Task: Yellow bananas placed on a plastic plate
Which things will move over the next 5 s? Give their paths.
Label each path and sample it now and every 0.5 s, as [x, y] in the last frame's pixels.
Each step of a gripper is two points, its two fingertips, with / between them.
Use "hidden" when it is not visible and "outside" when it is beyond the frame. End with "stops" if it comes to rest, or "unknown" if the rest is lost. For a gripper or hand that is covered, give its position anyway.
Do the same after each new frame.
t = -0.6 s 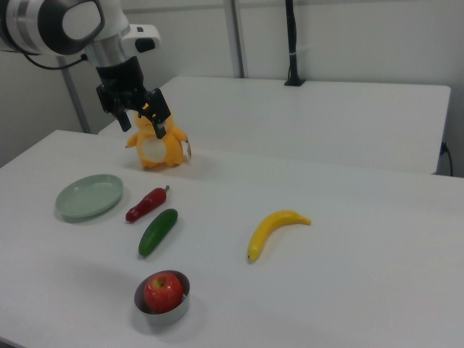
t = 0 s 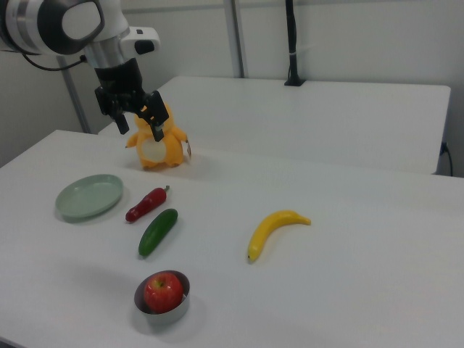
yellow banana: [271, 225] [271, 225] [271, 225] [271, 225] [271, 225] [271, 225] [273, 225] [276, 225] [279, 225] [259, 199] [217, 174]
gripper: [160, 139]/[129, 133] [161, 139]/[129, 133] [163, 144]/[131, 138] [210, 149]/[180, 142] [259, 184]/[229, 177] [272, 209]/[242, 202] [285, 232]/[255, 225] [283, 238]/[268, 234] [280, 238]/[271, 235] [274, 212]/[265, 210] [212, 175]/[203, 174]

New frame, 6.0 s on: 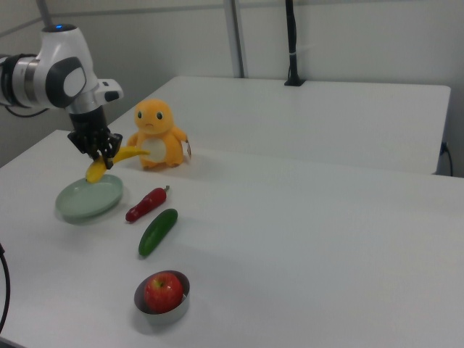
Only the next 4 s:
yellow banana: [110, 158] [103, 173] [95, 187] [96, 191] stops
gripper: [111, 168]/[101, 167] [95, 183]/[86, 182] [96, 197]/[87, 197] [100, 197]/[81, 195] [103, 195]/[76, 192] [101, 177]/[74, 175] [109, 148]/[83, 144] [123, 137]/[98, 128] [144, 147]/[115, 139]

